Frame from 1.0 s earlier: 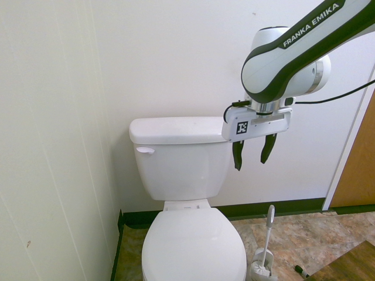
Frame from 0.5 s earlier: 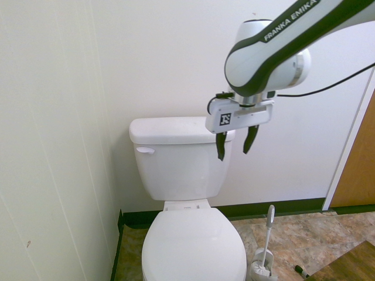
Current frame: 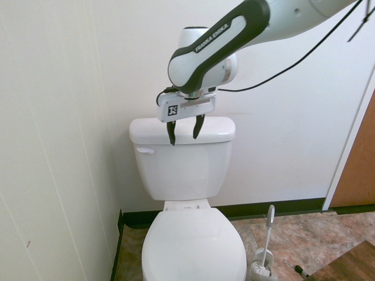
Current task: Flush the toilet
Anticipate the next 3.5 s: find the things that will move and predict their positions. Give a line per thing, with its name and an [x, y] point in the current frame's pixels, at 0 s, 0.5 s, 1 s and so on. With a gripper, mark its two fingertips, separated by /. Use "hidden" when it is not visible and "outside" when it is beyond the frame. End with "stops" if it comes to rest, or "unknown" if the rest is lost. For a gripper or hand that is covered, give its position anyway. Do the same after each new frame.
robot gripper: [173, 145]/[195, 138] [143, 144]/[164, 138] [137, 145]/[158, 140] [142, 146]/[155, 143] [148, 143]/[149, 143] [145, 148]/[147, 147] [144, 153]/[146, 153] [144, 155]/[145, 155]

